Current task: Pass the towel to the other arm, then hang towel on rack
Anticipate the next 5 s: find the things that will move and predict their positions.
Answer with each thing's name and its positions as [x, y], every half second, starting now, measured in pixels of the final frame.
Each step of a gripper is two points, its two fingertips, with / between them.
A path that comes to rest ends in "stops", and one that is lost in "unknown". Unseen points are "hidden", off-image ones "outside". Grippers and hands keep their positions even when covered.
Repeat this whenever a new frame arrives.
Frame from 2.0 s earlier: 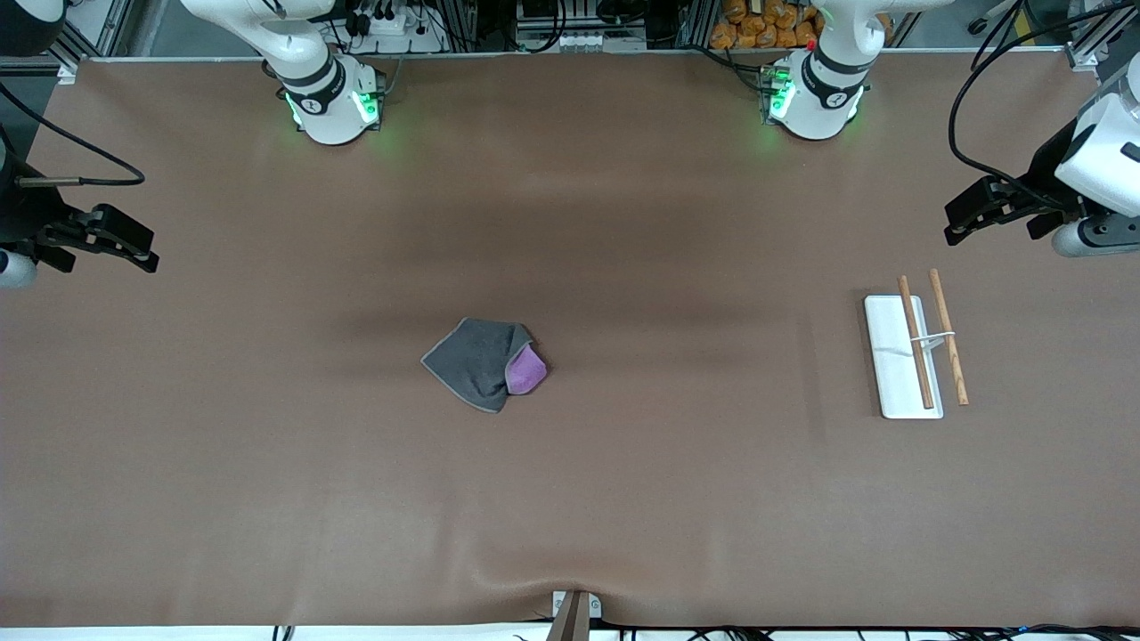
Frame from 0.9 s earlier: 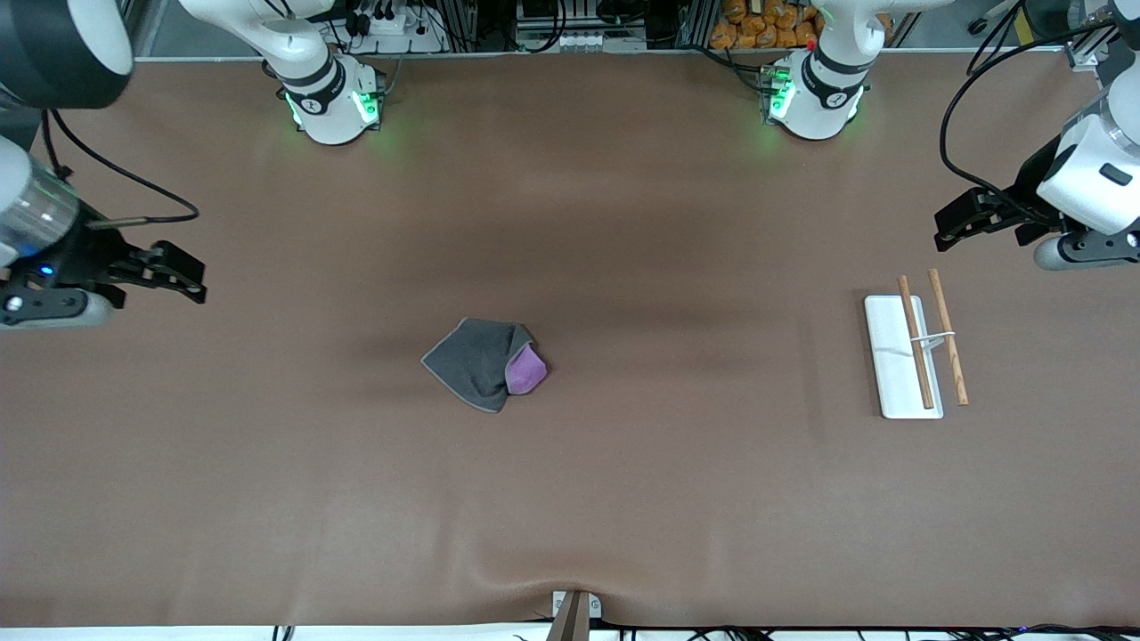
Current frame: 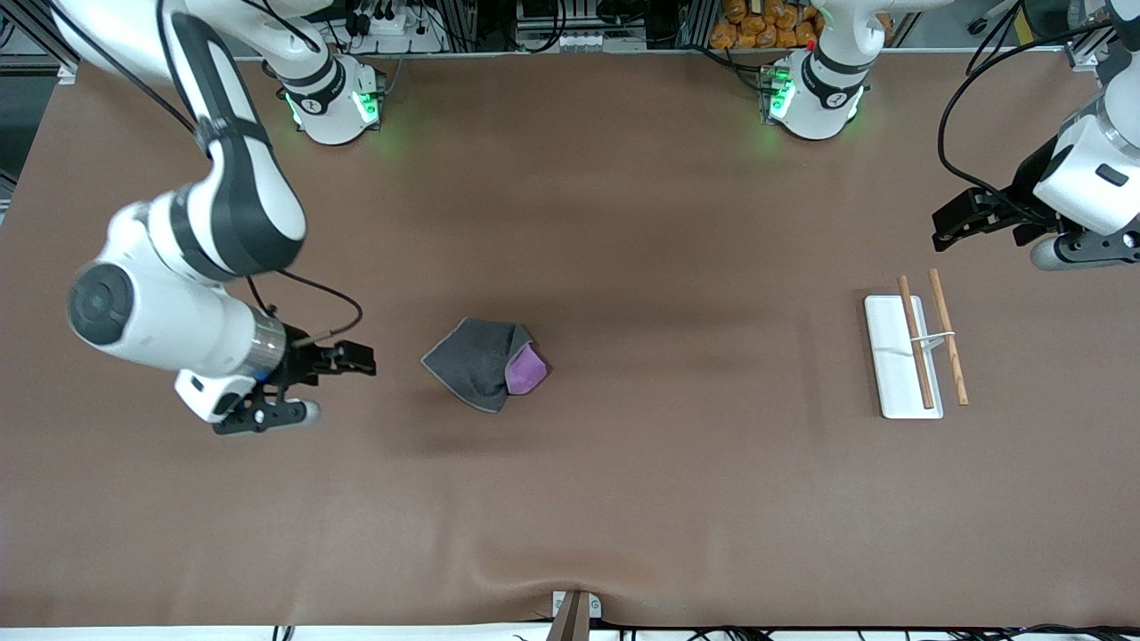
grey and purple towel: [484, 363] [484, 363] [484, 363] [484, 363] [486, 364] [498, 368] [533, 371] [577, 359] [624, 336] [648, 346] [655, 354]
robot's left gripper: [938, 246]/[1011, 240] [934, 245]/[1008, 240] [932, 245]/[1006, 240] [931, 246]/[1004, 241] [932, 246]/[1005, 241] [931, 248]/[1003, 242] [938, 245]/[1011, 239] [920, 238]/[988, 231] [865, 289]/[914, 267] [787, 363]/[814, 321] [735, 385]/[755, 337]
robot's right gripper: [318, 379]/[371, 369] [399, 377]/[440, 391] [460, 380]/[496, 400] [482, 364]/[518, 380] [508, 364]/[524, 370] [514, 372]/[516, 373] [534, 370]/[535, 371] [582, 350]/[583, 351] [632, 330]/[633, 331] [653, 343]/[653, 345] [663, 345]/[664, 347]

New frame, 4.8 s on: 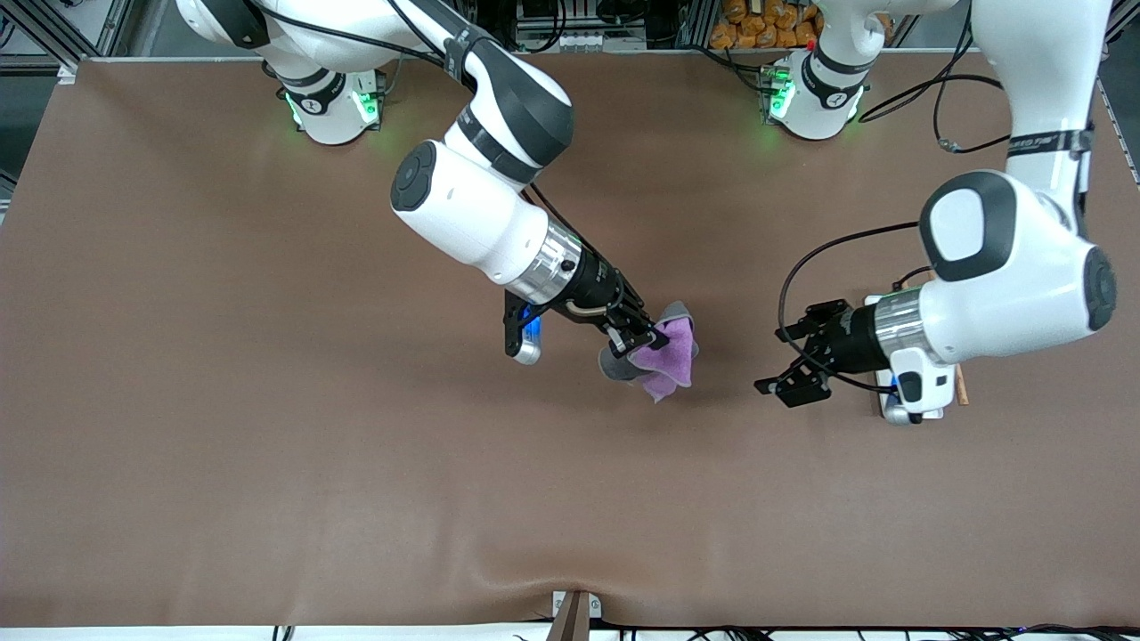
grey and purple towel: [655, 353] [655, 356] [654, 358] [654, 358] [654, 358] [653, 358] [652, 358] [653, 359] [666, 363] [792, 340] [794, 330]
robot's left gripper: [759, 385]/[778, 337] [705, 376]/[724, 327] [690, 370]/[709, 320] [682, 370]/[699, 319] [678, 371]/[695, 320] [683, 365]/[701, 316] [677, 358]/[693, 319] [679, 347]/[684, 334] [716, 352]/[716, 350] [785, 329]/[786, 328] [850, 305]/[851, 305]
robot's right gripper: [663, 342]/[663, 344] [664, 348]/[664, 350] [662, 350]/[662, 352] [661, 350]/[662, 352] [661, 351]/[661, 352] [660, 351]/[661, 353] [660, 352]/[660, 353] [660, 352]/[660, 354] [659, 352]/[660, 354] [644, 346]/[655, 367] [611, 317]/[649, 352]

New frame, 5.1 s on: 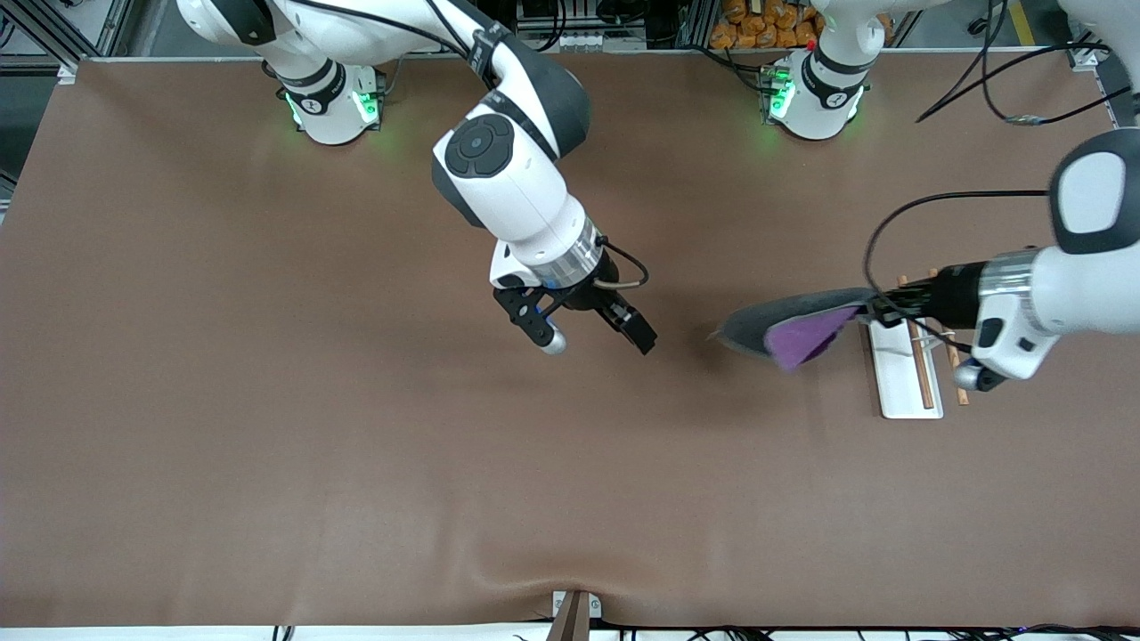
grey and purple towel: [793, 329] [839, 333] [885, 337] [930, 340] [930, 340] [930, 340] [931, 341] [923, 343] stops
robot's left gripper: [862, 305]/[863, 304] [948, 309]/[949, 309] [974, 317]/[975, 317] [997, 319]/[998, 319] [1000, 323]/[1001, 323] [1001, 323]/[1002, 323] [1001, 326]/[1003, 326] [1002, 329]/[1010, 332] [1017, 335]/[1052, 349] [1019, 336]/[1069, 346] [989, 304]/[1054, 305]
robot's right gripper: [607, 313]/[646, 347] [524, 286]/[577, 314] [355, 302]/[418, 315] [119, 330]/[201, 317] [45, 322]/[123, 298] [80, 281]/[153, 265] [33, 266]/[113, 252] [35, 260]/[114, 245] [39, 247]/[117, 231] stops

